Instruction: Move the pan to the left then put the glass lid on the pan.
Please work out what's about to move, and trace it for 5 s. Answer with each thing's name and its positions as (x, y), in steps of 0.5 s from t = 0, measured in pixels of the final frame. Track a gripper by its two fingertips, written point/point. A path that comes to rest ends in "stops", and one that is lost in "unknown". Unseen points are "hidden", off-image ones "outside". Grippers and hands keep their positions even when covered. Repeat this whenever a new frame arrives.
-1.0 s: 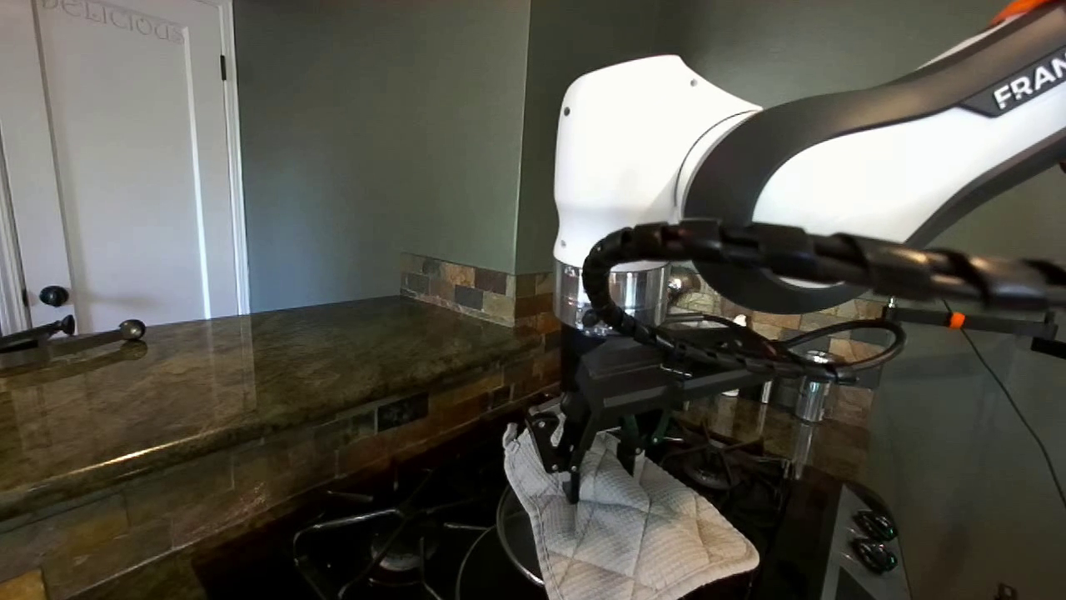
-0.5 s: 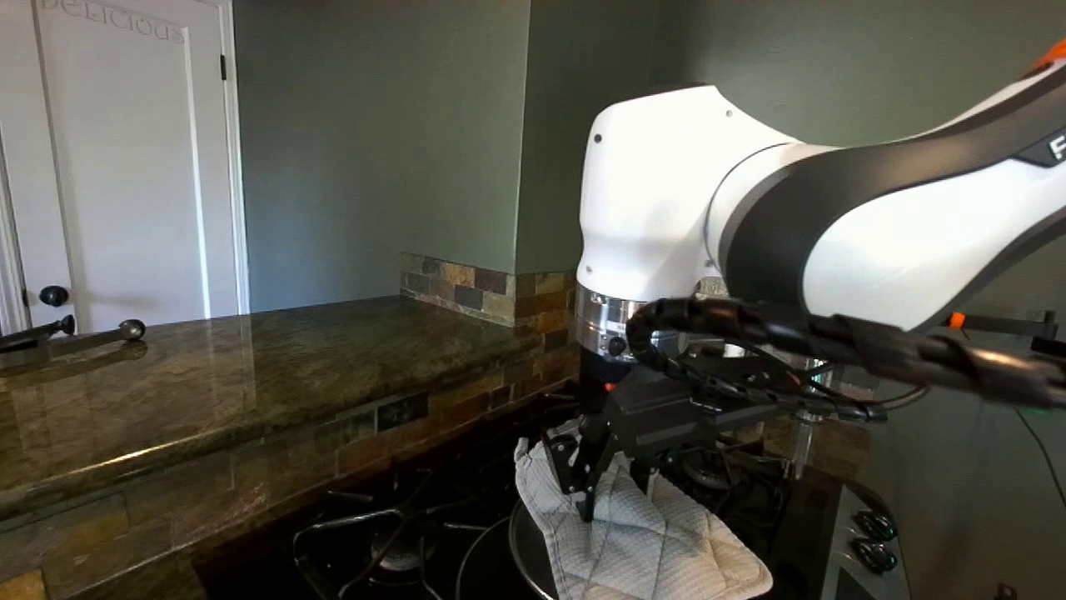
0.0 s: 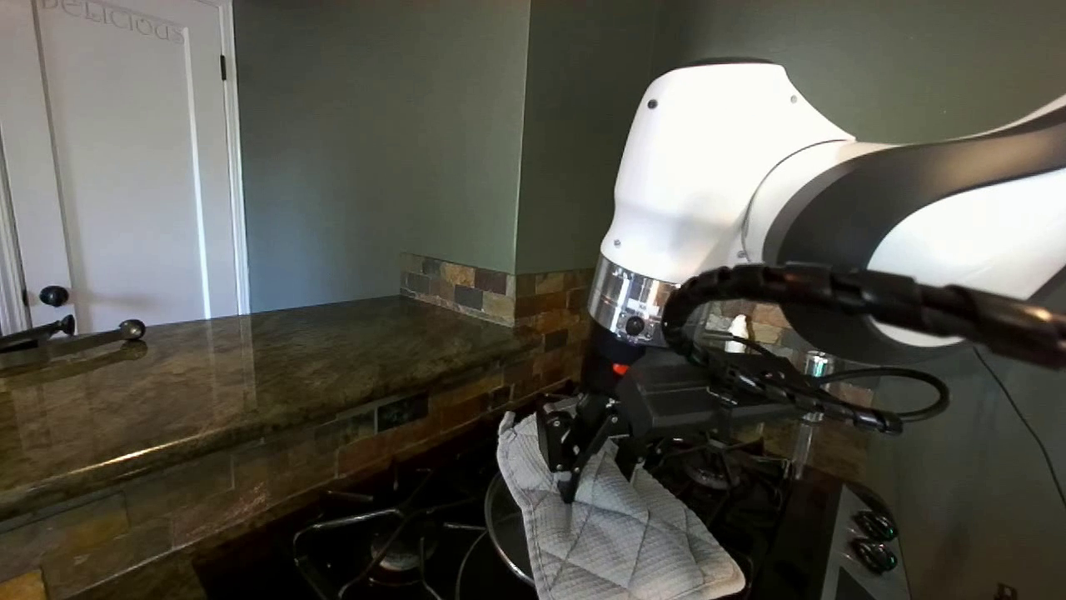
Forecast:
grey quilted pot holder: (611, 520) (593, 544) (586, 565) (589, 573) (595, 574) (596, 577) (592, 581) (590, 586) (586, 587) (576, 568) (576, 568)
glass lid with metal rim: (588, 525) (570, 558) (564, 583) (567, 590) stops
gripper: (615, 483)/(568, 493) (600, 505)/(552, 519) (588, 527)/(539, 546) (595, 535)/(547, 555) (605, 536)/(556, 556) (605, 539)/(557, 559) (598, 541)/(549, 561) (598, 551)/(549, 571) (600, 549)/(546, 572) (602, 523)/(518, 555) (597, 504)/(514, 533)

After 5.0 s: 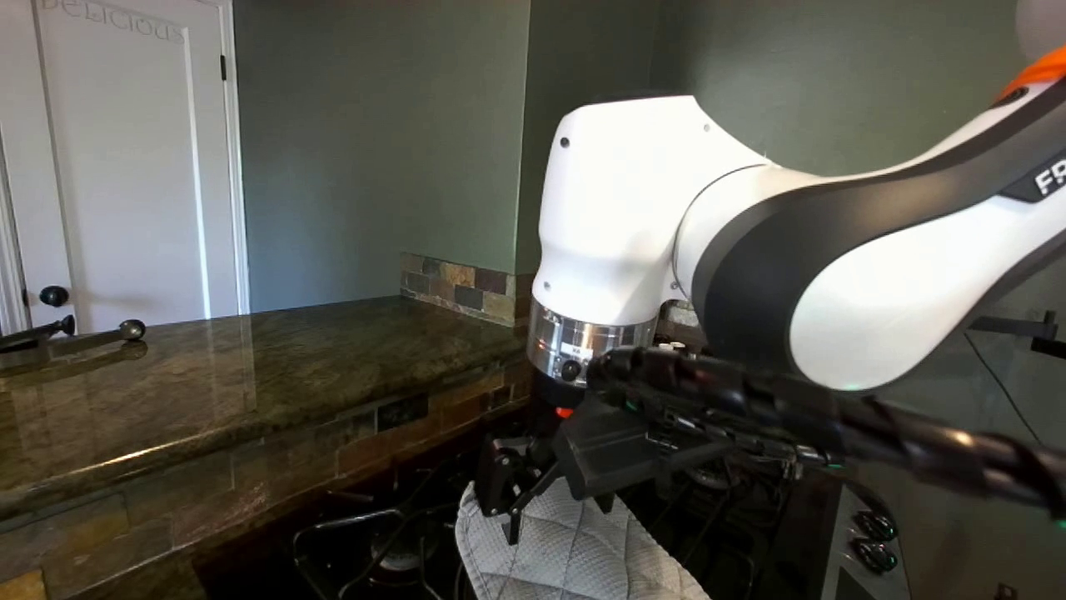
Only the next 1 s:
gripper: (597, 504)/(514, 533) (611, 441)/(534, 472) (610, 390)/(543, 421)

